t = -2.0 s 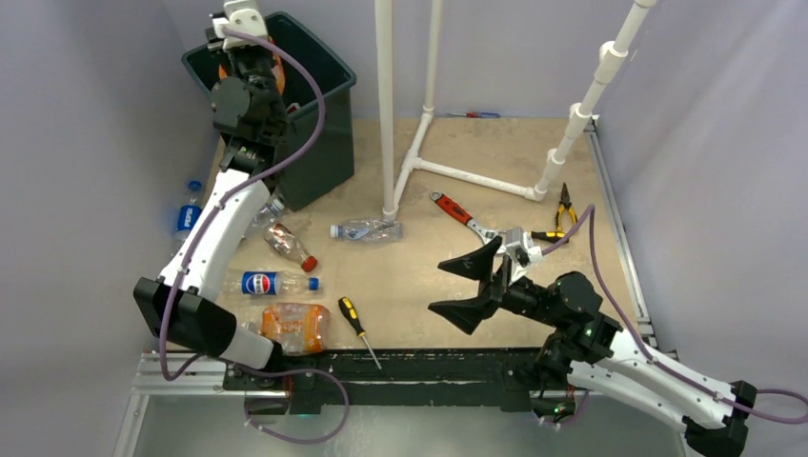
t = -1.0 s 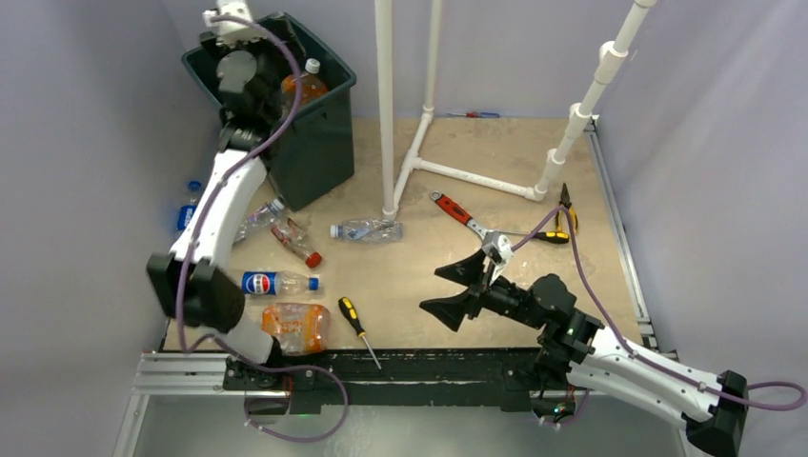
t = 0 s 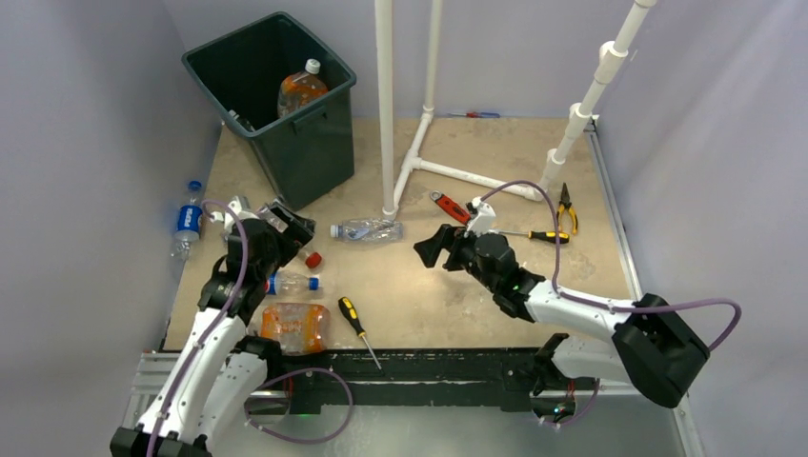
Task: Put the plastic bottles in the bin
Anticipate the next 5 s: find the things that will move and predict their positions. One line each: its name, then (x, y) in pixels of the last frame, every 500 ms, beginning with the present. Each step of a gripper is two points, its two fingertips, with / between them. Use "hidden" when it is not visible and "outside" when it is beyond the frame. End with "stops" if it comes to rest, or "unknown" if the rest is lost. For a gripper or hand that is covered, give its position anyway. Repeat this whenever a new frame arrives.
robot's left gripper: (287, 247)/(312, 223) (309, 254)/(328, 227) (324, 247)/(342, 221) (332, 255)/(350, 231) (339, 248)/(356, 225) (349, 239)/(359, 225) (363, 233)/(366, 230) (353, 226)/(355, 225) (361, 221)/(362, 222) (361, 222)/(362, 223) (354, 215)/(365, 229)
robot's right gripper: (415, 245)/(442, 244) (408, 237)/(431, 239) (407, 230)/(423, 231) (395, 222)/(410, 223) (392, 229)/(404, 229) (394, 242)/(408, 241) (400, 242)/(417, 239) (394, 258)/(414, 243) (388, 264)/(394, 237) (370, 267)/(374, 243) (366, 256)/(366, 253)

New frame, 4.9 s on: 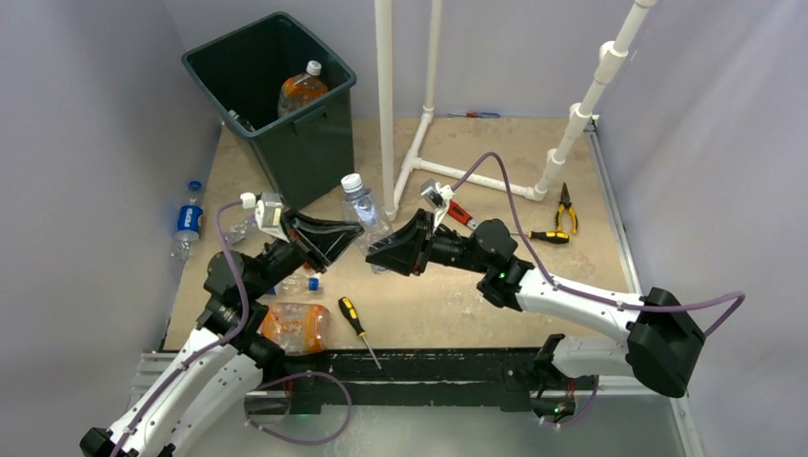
clear water bottle with white cap: (367, 222) (377, 221) (380, 221) (374, 220) (368, 220) (305, 170) (280, 118) (267, 68) (273, 53) hidden hidden
robot's left gripper: (360, 224)/(362, 226) (321, 174)/(345, 200) (362, 172)/(376, 185) (371, 180)/(379, 189) (364, 181)/(371, 188) (301, 142)/(314, 146) (251, 72)/(268, 68) (238, 24)/(255, 16) (220, 30)/(232, 21) (263, 56)/(274, 49) (239, 62)/(270, 33)
robot's right gripper: (366, 256)/(368, 250) (375, 253)/(377, 247) (379, 248)/(381, 242) (377, 249)/(380, 243) (367, 265)/(384, 231) (392, 261)/(407, 223) (421, 269)/(436, 233) (417, 284)/(431, 250) (416, 289)/(428, 256) (409, 302)/(420, 273) (413, 307)/(423, 278)

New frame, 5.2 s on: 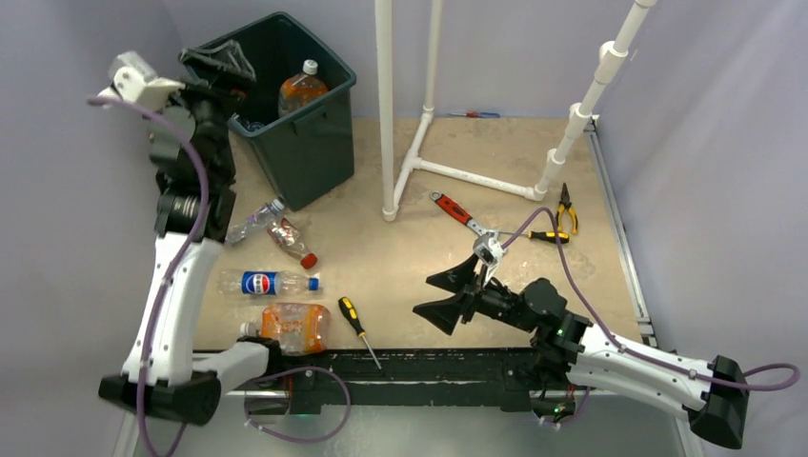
clear bottle with red cap: (289, 242) (289, 242) (289, 242) (290, 242) (292, 234) (294, 225) (315, 228) (351, 240) (365, 245) (370, 241) (375, 239)
robot's left gripper: (204, 79)/(233, 44) (260, 231)/(292, 205) (268, 273)/(297, 247) (276, 266)/(304, 241) (286, 261)/(301, 246) (297, 246)/(307, 237) (319, 242)/(328, 238) (348, 259)/(354, 262) (358, 263)/(362, 270) (361, 258)/(364, 265) (365, 260)/(368, 266)
robot's right gripper: (414, 307)/(426, 280) (407, 293)/(427, 273) (390, 303)/(412, 285) (386, 302)/(407, 283) (388, 298)/(408, 278) (388, 303)/(405, 281) (384, 307)/(394, 278) (384, 264)/(395, 237) (383, 238)/(394, 217) (369, 237)/(379, 218) (360, 229)/(366, 219)

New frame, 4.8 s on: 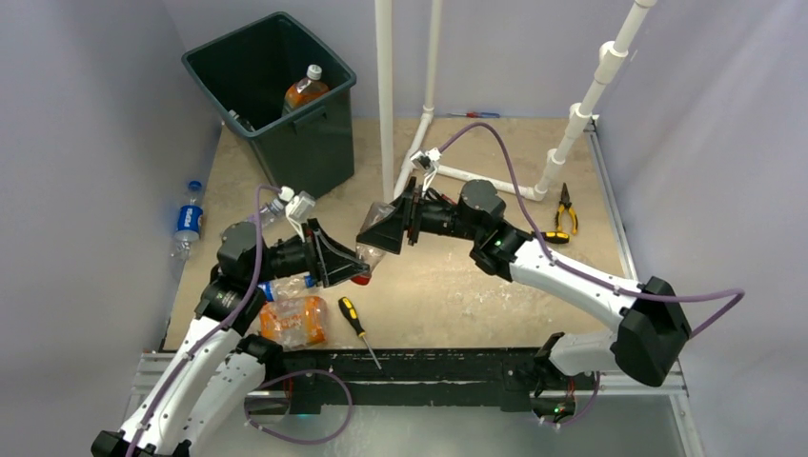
clear bottle with red cap: (374, 240) (378, 238) (401, 222) (391, 208) (381, 196) (375, 186) (370, 189) (362, 194) (337, 170) (296, 121) hidden
robot's left gripper: (364, 259)/(368, 265) (358, 242)/(369, 261) (336, 195)/(343, 214) (342, 178)/(335, 198) (339, 176)/(338, 194) (356, 177)/(353, 189) (348, 178)/(346, 185) (337, 177)/(338, 186) (340, 170)/(341, 179) (328, 144)/(334, 151) (251, 74)/(271, 68)
robot's right gripper: (358, 235)/(368, 220) (364, 225)/(367, 214) (418, 212)/(414, 192) (395, 192)/(394, 182) (390, 180)/(389, 168) (380, 172)/(380, 157) (375, 175)/(376, 160) (385, 192)/(385, 167) (410, 183)/(411, 175) (426, 196)/(436, 165) (448, 216)/(463, 186)

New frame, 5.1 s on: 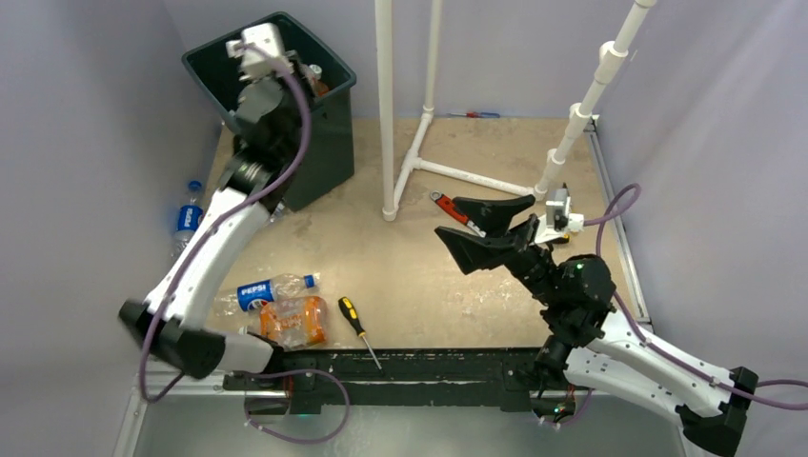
Pepsi bottle with blue cap: (265, 293) (265, 293) (265, 293) (265, 293) (265, 293) (265, 293) (265, 293) (265, 293) (265, 294) (260, 285) (254, 239)
robot's left gripper: (276, 69)/(295, 64) (261, 50)/(301, 35) (250, 78)/(296, 57) (242, 176)/(283, 155) (251, 207)/(292, 193) (233, 232)/(268, 214) (234, 246)/(265, 226) (233, 282)/(253, 245) (251, 314)/(268, 279) (261, 308)/(271, 285) (249, 244)/(255, 228)
robot's right gripper: (439, 225)/(454, 197) (462, 239)/(478, 212) (456, 239)/(471, 211) (388, 224)/(400, 207) (392, 213)/(400, 198) (416, 227)/(424, 212) (409, 234)/(421, 216) (410, 238)/(423, 219) (398, 241)/(409, 225) (404, 243)/(416, 228) (407, 251)/(421, 231)

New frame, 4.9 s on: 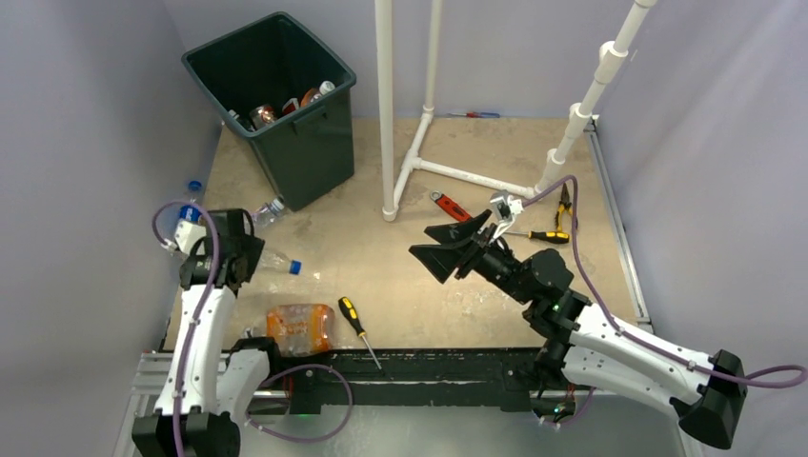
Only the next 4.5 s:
Pepsi bottle with blue cap: (250, 255) (264, 198) (274, 168) (281, 170) (328, 176) (390, 203) (395, 237) (389, 250) (388, 251) (384, 246)
robot's left gripper: (249, 264)/(256, 248) (282, 199)/(289, 189) (289, 168)/(296, 168) (298, 168)/(304, 170) (295, 158)/(319, 173) (336, 136)/(367, 165) (386, 179)/(402, 230) (372, 203)/(380, 255) (387, 226)/(388, 271) (392, 241)/(393, 257)
robot's right gripper: (411, 246)/(425, 228) (370, 277)/(383, 249) (328, 244)/(341, 214) (313, 227)/(316, 218) (376, 236)/(381, 224) (430, 244)/(441, 236) (427, 264)/(435, 253) (429, 273)/(435, 260) (422, 268)/(428, 253) (418, 277)/(432, 234)

